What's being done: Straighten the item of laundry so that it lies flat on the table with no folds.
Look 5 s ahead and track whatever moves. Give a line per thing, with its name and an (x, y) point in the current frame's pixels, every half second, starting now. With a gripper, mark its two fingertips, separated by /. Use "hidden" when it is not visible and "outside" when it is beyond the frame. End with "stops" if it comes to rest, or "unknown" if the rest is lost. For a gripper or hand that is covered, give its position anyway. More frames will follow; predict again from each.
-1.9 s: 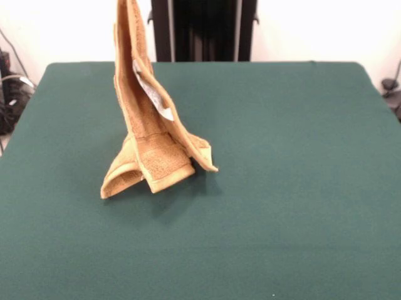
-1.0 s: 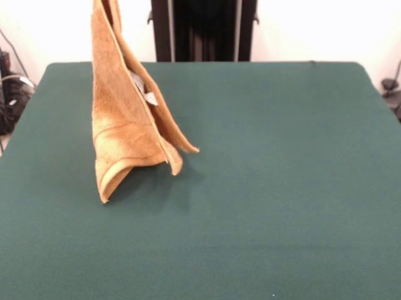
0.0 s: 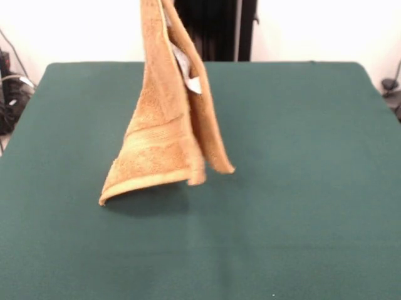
orange towel: (170, 112) (143, 111) (134, 116) (134, 134) (117, 144) (85, 150) (78, 168) (86, 194) (113, 222) (142, 239) (151, 248)
gripper: outside outside outside outside outside outside outside (55, 56)/(55, 56) (80, 111)/(80, 111) (116, 134)/(116, 134) (152, 154)/(152, 154)

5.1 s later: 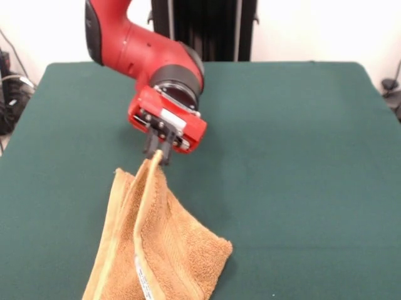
orange towel: (153, 250) (155, 251) (157, 249) (153, 244) (151, 231) (165, 209) (193, 176) (210, 151) (199, 167) (186, 157) (176, 146)
gripper: (159, 157)/(159, 157) (183, 171)/(183, 171) (193, 173)/(193, 173) (206, 163)/(206, 163) (219, 153)/(219, 153) (234, 134)/(234, 134) (261, 88)/(261, 88) (276, 58)/(276, 58) (232, 89)/(232, 89) (184, 88)/(184, 88) (163, 83)/(163, 83)

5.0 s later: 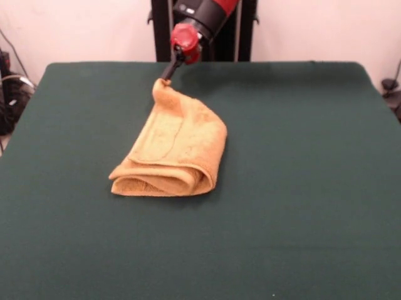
orange towel: (176, 146) (164, 137) (164, 136) (162, 128) (161, 127) (162, 134) stops
gripper: (164, 84)/(164, 84) (147, 71)/(147, 71) (145, 65)/(145, 65) (145, 38)/(145, 38) (149, 28)/(147, 25) (160, 24)/(151, 11) (161, 8)/outside outside outside outside outside

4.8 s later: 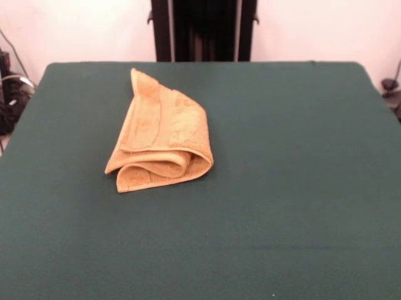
gripper: outside outside outside outside outside outside (19, 106)/outside (31, 52)/outside (45, 34)/outside (77, 45)/(31, 42) (127, 65)/(91, 70)

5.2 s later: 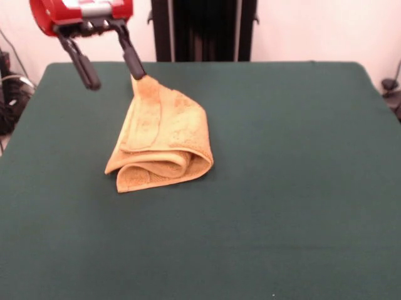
gripper: (137, 76)/(103, 83) (152, 103)/(130, 114) (141, 109)/(120, 120) (118, 110)/(95, 118) (117, 111)/(91, 118) (119, 111)/(90, 118) (118, 115)/(88, 123) (124, 132)/(97, 140) (130, 147)/(107, 157) (139, 152)/(119, 163) (136, 146)/(117, 158)

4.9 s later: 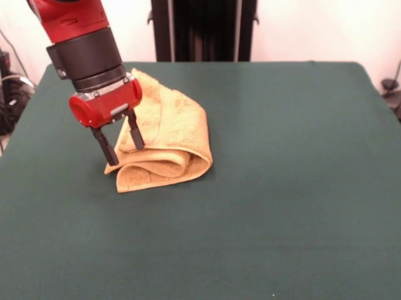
orange towel: (162, 137) (161, 137) (161, 137) (162, 137) (162, 137) (162, 138) (165, 138) (164, 139) (168, 141) (173, 140) (169, 130)
gripper: (137, 149)/(118, 160) (131, 143)/(113, 155) (133, 145)/(117, 157) (134, 147)/(118, 160) (133, 151)/(124, 158) (129, 154)/(129, 154) (136, 146)/(136, 146) (169, 120)/(169, 120) (208, 115)/(208, 115) (217, 109)/(217, 109) (215, 88)/(215, 88)

